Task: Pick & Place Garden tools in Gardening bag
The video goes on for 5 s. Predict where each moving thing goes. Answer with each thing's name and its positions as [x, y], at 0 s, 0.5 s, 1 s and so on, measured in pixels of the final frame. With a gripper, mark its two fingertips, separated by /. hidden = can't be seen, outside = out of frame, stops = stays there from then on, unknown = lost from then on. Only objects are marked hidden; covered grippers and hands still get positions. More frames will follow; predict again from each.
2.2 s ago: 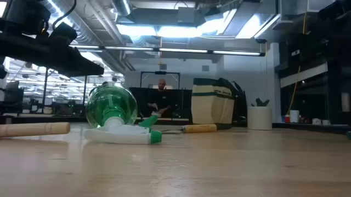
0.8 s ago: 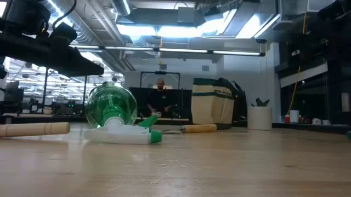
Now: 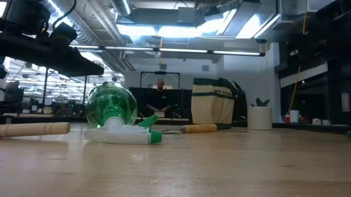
robot's right gripper: [312, 8]/[293, 20] [269, 22]/[263, 31] [234, 15]/[232, 23] [220, 19]/[219, 26] [216, 29]/[215, 35] [193, 42]/[191, 45] [188, 65]/[185, 66] [190, 96]/[186, 96] [193, 111]/[188, 110] [190, 119]/[185, 117] [193, 125]/[189, 123]

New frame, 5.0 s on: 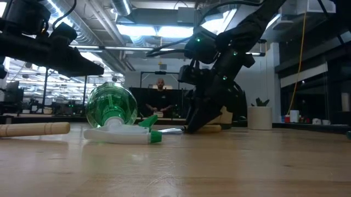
wooden-handled trowel: [190, 130] [198, 131] [198, 115] [197, 95] [197, 51] hidden hidden hidden [208, 7] [208, 20] [209, 34]
robot's right gripper: [193, 125]/[189, 123] [204, 129]/[202, 129] [207, 126]/[205, 126] [196, 81]/[195, 84] [193, 30]/[192, 35] outside outside outside outside/[207, 3] [204, 13]/[206, 16] [206, 27]/[208, 29]

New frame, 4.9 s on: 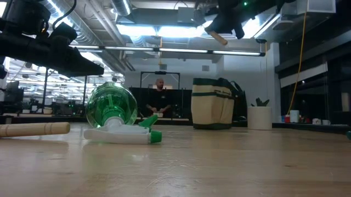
wooden-handled trowel: [209, 31] [207, 47] [205, 57] [204, 66] [209, 65] [206, 58] [205, 67] [206, 72] hidden hidden hidden
robot's right gripper: [207, 25]/[209, 27] [204, 39]/[204, 40] [199, 55]/[199, 56] [205, 60]/[204, 60] [205, 53]/[203, 54] [207, 50]/[205, 51] [206, 63]/[204, 64] [208, 64]/[206, 66] [207, 59]/[205, 64] [213, 24]/[209, 32] [234, 10]/[228, 24]

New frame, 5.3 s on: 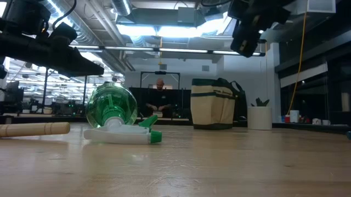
robot's right gripper: outside/[244, 16] outside/[278, 6] outside outside outside outside outside outside outside outside outside

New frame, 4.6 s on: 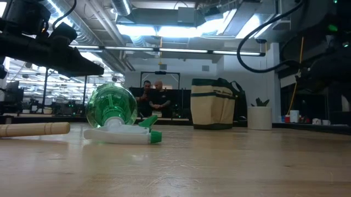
green pruning shears: [349, 135] [349, 135] [349, 135] [349, 135] [349, 135] [348, 136] [347, 135] [341, 134] [325, 132] [308, 128] [298, 127]
robot's right gripper: outside outside outside outside outside outside outside [350, 126]/outside [303, 117]/[304, 118] [280, 110]/[281, 111] [276, 110]/[277, 111]

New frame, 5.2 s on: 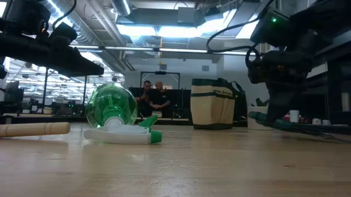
green pruning shears: [296, 126] [278, 122] [269, 117] [259, 113] [256, 111] [252, 106] [238, 89] [221, 64] [204, 39] [196, 20] [196, 21]
robot's right gripper: [274, 110]/[275, 111] [258, 102]/[258, 104] [248, 96]/[248, 97] [241, 90]/[241, 92] [241, 90]/[242, 91] [238, 86]/[238, 88] [222, 65]/[222, 67] [205, 37]/[205, 39] [192, 12]/[192, 14] outside [193, 2]/[193, 4]

